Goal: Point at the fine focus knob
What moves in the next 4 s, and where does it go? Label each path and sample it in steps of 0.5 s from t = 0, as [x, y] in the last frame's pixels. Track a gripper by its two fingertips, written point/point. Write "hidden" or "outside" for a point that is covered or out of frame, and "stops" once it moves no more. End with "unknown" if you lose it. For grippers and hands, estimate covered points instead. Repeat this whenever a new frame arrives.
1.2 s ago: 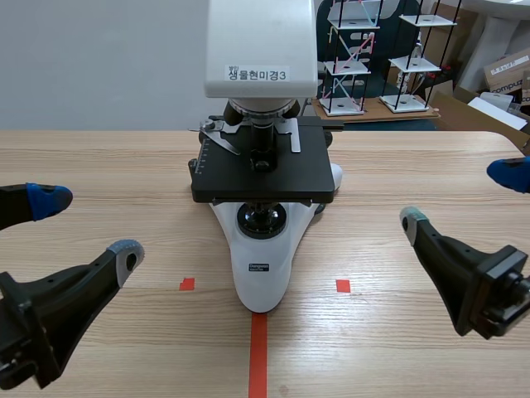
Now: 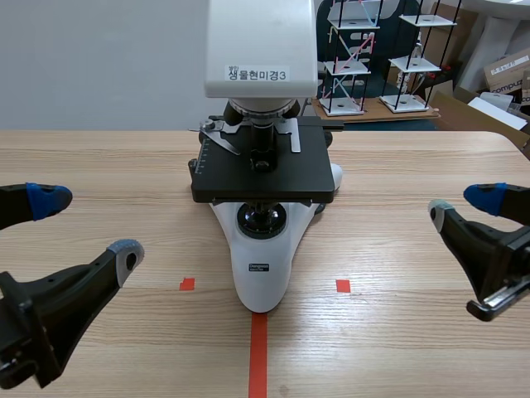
robot's right gripper: [453, 206]/[483, 193] [443, 191]/[443, 191] [418, 149]/[419, 149] [397, 136]/[397, 136] [388, 141]/[389, 140] stops

